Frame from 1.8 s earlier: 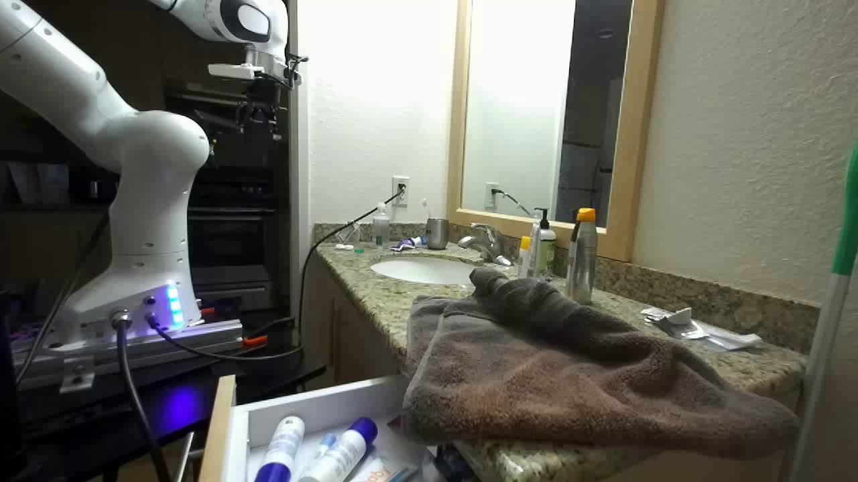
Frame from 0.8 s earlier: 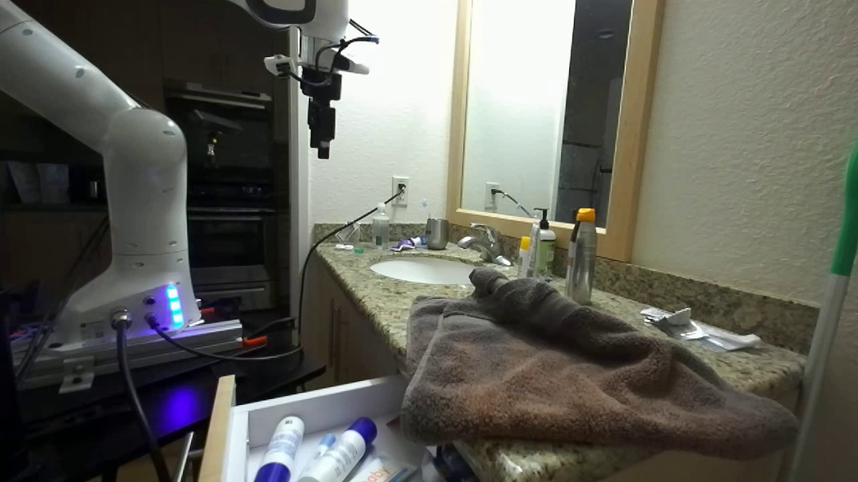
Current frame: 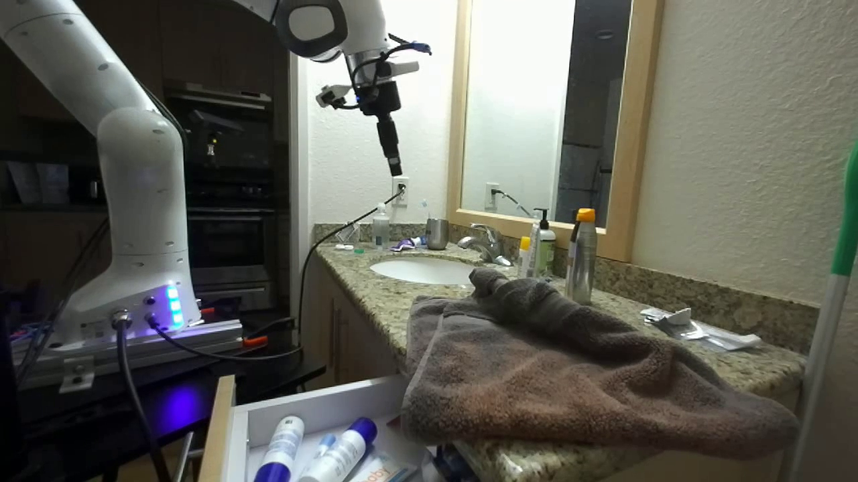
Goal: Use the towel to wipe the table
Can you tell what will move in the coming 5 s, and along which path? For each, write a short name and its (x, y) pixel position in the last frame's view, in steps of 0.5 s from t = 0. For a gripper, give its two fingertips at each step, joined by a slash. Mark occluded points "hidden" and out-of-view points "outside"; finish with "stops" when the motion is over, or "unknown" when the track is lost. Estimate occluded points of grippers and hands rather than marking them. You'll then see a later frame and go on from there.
gray-brown towel: (570, 367) (570, 367) (570, 367) (570, 367) (570, 367) (570, 367) (570, 367) (560, 363) (520, 339) (463, 308) (402, 282)
gripper: (400, 174)/(397, 165) (435, 180)/(436, 171) (455, 204)/(462, 197) (488, 241)/(501, 238) (481, 259)/(498, 255) (482, 308)/(507, 302) (487, 310)/(503, 304) (500, 294)/(502, 293) (476, 286)/(477, 284) (430, 266)/(431, 265) (375, 243)/(374, 242)

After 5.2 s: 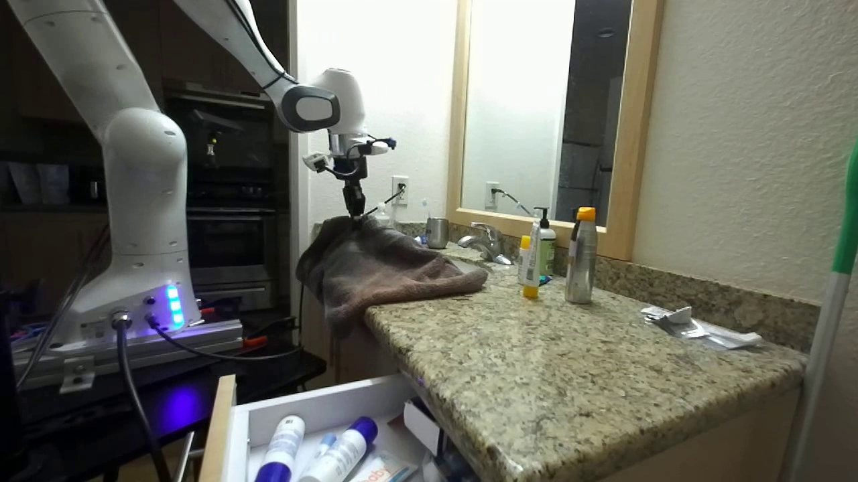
gray-brown towel: (378, 272) (338, 249) (343, 261) (365, 267) (391, 271) (379, 265) (360, 261) (353, 257) (355, 257) (376, 268) (385, 272)
gripper: (358, 229)/(357, 228) (337, 203)/(336, 203) (357, 230)/(357, 229) (391, 262)/(391, 261) (433, 287)/(433, 287) (406, 269)/(405, 269) (373, 256)/(372, 256) (353, 248)/(352, 247) (351, 246)/(350, 245) (389, 266)/(389, 266) (413, 283)/(413, 283)

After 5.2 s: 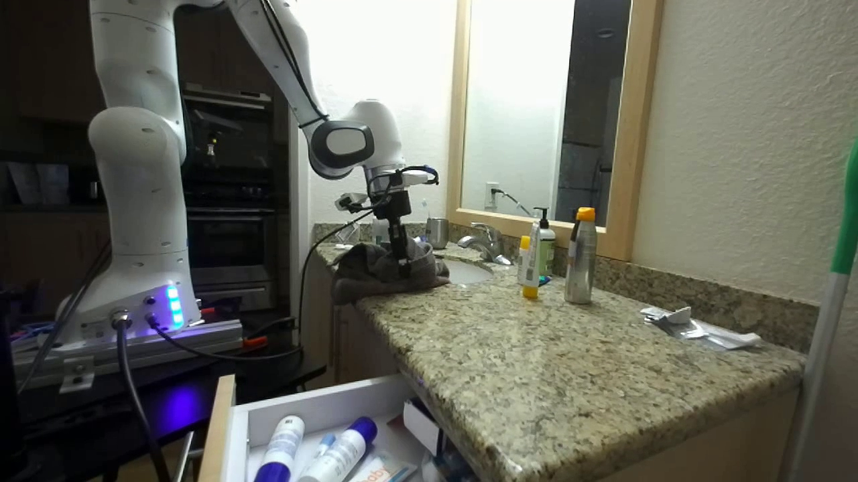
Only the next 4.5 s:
gray-brown towel: (386, 272) (356, 260) (349, 257) (345, 255) (353, 263) (384, 280) (430, 297) (477, 315) (534, 321) (539, 331)
gripper: (407, 275)/(407, 274) (358, 257)/(358, 256) (337, 246)/(337, 246) (323, 243)/(322, 243) (356, 251)/(356, 251) (388, 271)/(388, 271) (425, 302)/(427, 301) (519, 279)/(523, 278) (591, 265)/(594, 264) (540, 325)/(550, 323)

